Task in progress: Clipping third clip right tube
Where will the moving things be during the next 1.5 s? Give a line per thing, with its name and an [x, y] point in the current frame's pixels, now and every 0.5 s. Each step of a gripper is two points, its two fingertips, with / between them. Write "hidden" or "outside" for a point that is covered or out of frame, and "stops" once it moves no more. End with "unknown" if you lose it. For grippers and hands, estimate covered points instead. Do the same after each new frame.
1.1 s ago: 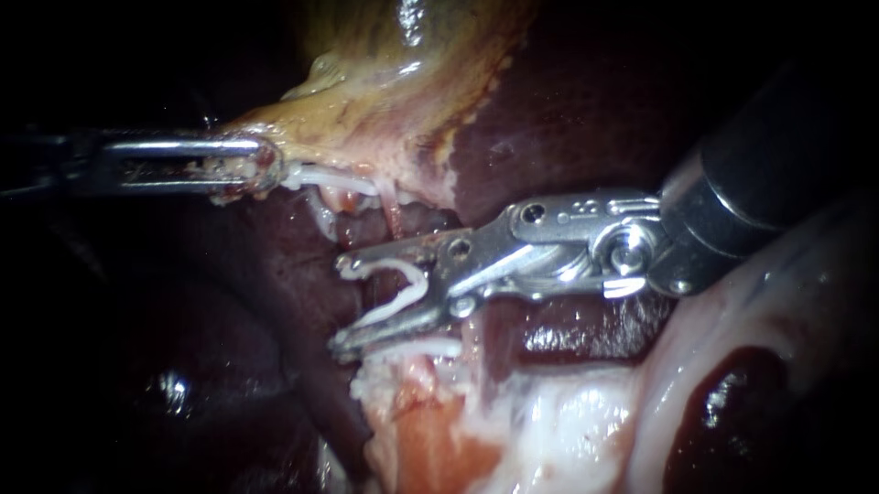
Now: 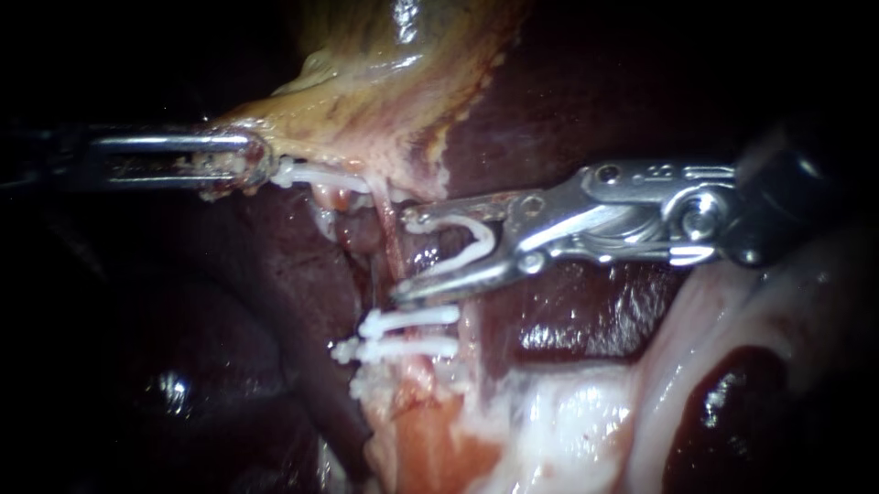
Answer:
white surgical clip: [453, 250] [385, 252] [356, 246] [358, 233]
right gripper: [405, 218]/[391, 295] [337, 217]/[322, 290] [298, 213]/[284, 285] [298, 204]/[284, 274]

